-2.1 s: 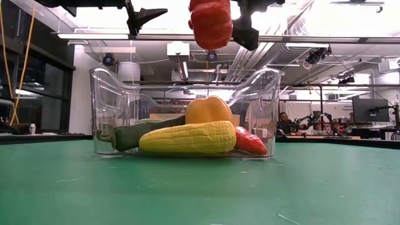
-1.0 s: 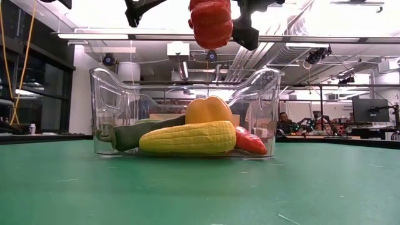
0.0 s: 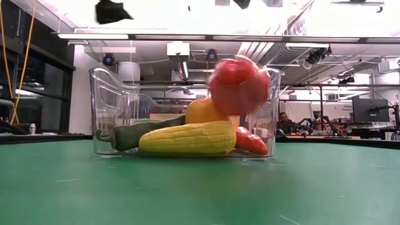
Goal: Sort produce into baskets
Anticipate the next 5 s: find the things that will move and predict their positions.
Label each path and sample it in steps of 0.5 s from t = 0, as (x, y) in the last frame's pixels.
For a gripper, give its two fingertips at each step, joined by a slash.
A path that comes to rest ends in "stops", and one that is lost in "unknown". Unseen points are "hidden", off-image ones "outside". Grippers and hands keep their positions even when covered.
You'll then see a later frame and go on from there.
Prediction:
red bell pepper: (239, 87) (242, 97) (244, 101) stops
small dark red fruit: hidden hidden hidden hidden hidden hidden (189, 76) (191, 96) hidden hidden hidden
robot's left gripper: (136, 19)/outside outside outside outside outside outside (160, 60)/(167, 51) (187, 98)/(198, 94) (188, 100)/(202, 92) (181, 75)/(193, 60) (179, 59)/(192, 40)
robot's right gripper: outside outside/(222, 5) outside/(222, 5) outside/(223, 6) outside/(223, 6) outside/(224, 9) outside/(225, 11) outside/(222, 10) outside/(223, 13) (276, 24)/(283, 42) outside

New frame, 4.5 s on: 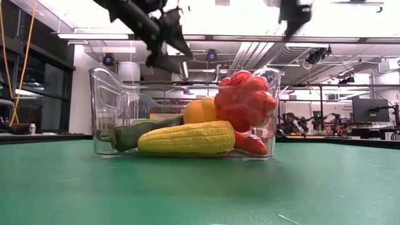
robot's left gripper: (181, 75)/(193, 60) (179, 59)/(192, 40) (179, 60)/(192, 41) (179, 60)/(191, 42) (176, 63)/(188, 45) (176, 63)/(188, 45) (176, 63)/(188, 45) (176, 63)/(189, 44) (176, 63)/(189, 44) (177, 63)/(189, 43) (166, 8)/outside
robot's right gripper: (276, 24)/(283, 42) outside outside outside outside outside outside outside outside outside outside

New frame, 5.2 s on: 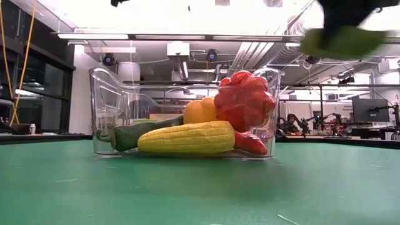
light green cucumber: (342, 43) (192, 17) (186, 27) (159, 102) (144, 106) stops
robot's left gripper: outside outside outside outside outside (133, 22)/outside (125, 51)/(120, 18) (125, 65)/(124, 34) (119, 71)/(119, 42) (110, 54)/(106, 21) (108, 72)/(107, 43)
robot's right gripper: (331, 53)/(341, 55) (180, 8)/(188, 29) (174, 17)/(182, 38) outside/(179, 35) outside outside outside/(308, 10) outside/(291, 28) (311, 18)/(297, 48) (308, 58)/(300, 83) (313, 79)/(306, 100)

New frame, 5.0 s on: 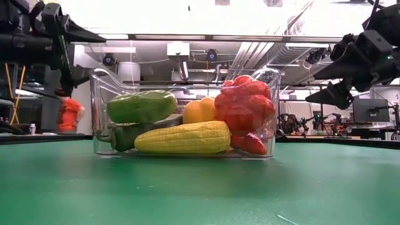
robot's left gripper: (108, 72)/(107, 43) (108, 72)/(106, 43) (108, 72)/(106, 42) (108, 72)/(106, 42) (108, 72)/(106, 42) (106, 67)/(99, 34) stops
robot's right gripper: (313, 79)/(306, 100) (323, 93)/(313, 115) (321, 91)/(314, 117) (326, 37)/(311, 71) (325, 37)/(310, 71) (327, 56)/(307, 68) stops

